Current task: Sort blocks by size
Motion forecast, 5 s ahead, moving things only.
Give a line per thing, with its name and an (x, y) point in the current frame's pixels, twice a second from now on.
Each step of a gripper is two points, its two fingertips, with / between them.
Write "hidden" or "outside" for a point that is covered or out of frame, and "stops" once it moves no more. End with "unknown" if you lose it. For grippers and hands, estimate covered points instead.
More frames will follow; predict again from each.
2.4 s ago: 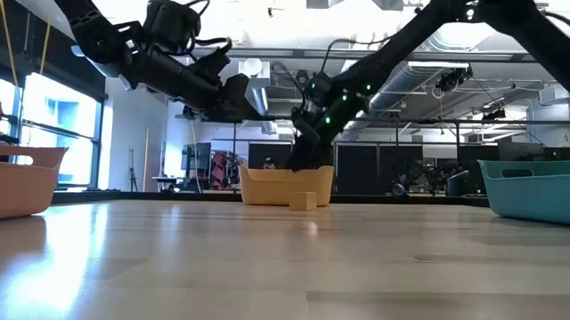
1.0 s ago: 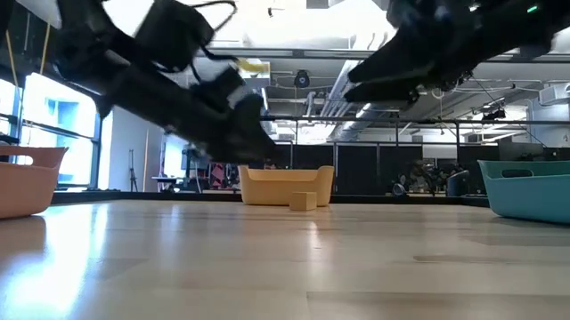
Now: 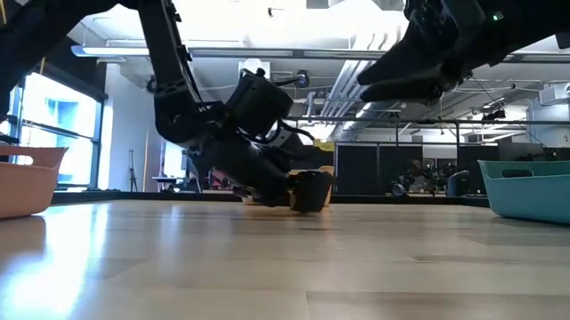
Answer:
wooden block: (303, 201) (317, 164) (335, 115) (347, 50) (349, 23) (392, 83) (477, 135) (560, 170) hidden hidden hidden
robot's left gripper: (295, 209)/(317, 214) (313, 209)/(321, 212) (326, 151)/(334, 154) (337, 51)/(344, 49) (348, 40)/(354, 36) (333, 95)/(340, 94) (308, 125)/(316, 127) (305, 122)/(312, 128) (275, 64)/(276, 57) (256, 71)/(256, 71) (207, 41)/(207, 41)
robot's right gripper: (359, 81)/(361, 97) (367, 100)/(370, 114) (373, 112)/(376, 125) (357, 60)/(353, 76) (363, 27)/(349, 50) (366, 62)/(361, 70) (538, 125)/(542, 123) (543, 153)/(560, 145) (478, 112)/(494, 114) (401, 92)/(384, 108) (414, 63)/(400, 83)

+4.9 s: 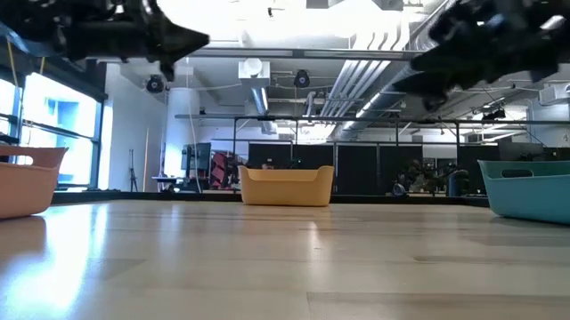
robot's left gripper: (214, 39)/(214, 39) (175, 55)/(175, 55) (163, 36)/(163, 36) (163, 40)/(163, 40) (159, 42)/(159, 42) (137, 31)/(137, 31) (125, 39)/(125, 39) (135, 58)/(135, 58) (135, 61)/(135, 61) (143, 67)/(143, 67) (150, 78)/(150, 78)
robot's right gripper: (403, 70)/(391, 89) (452, 45)/(434, 69) (458, 79)/(442, 102) (460, 110)/(444, 124) (514, 38)/(475, 59) (516, 38)/(477, 60) (519, 38)/(478, 61) (452, 66)/(439, 86) (448, 82)/(438, 102) (447, 84)/(437, 101) (457, 74)/(441, 91)

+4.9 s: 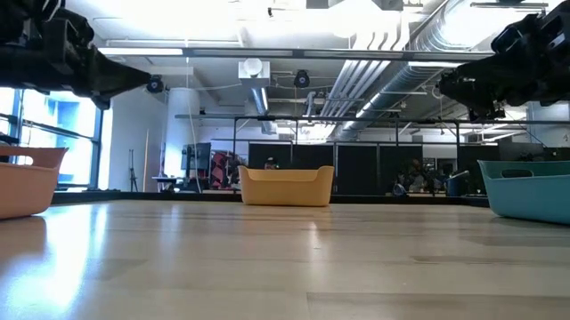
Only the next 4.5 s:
robot's left gripper: (152, 80)/(152, 80) (143, 74)/(143, 74) stops
robot's right gripper: (458, 73)/(442, 90) (456, 74)/(441, 91) (469, 63)/(449, 82) (458, 75)/(442, 87) stops

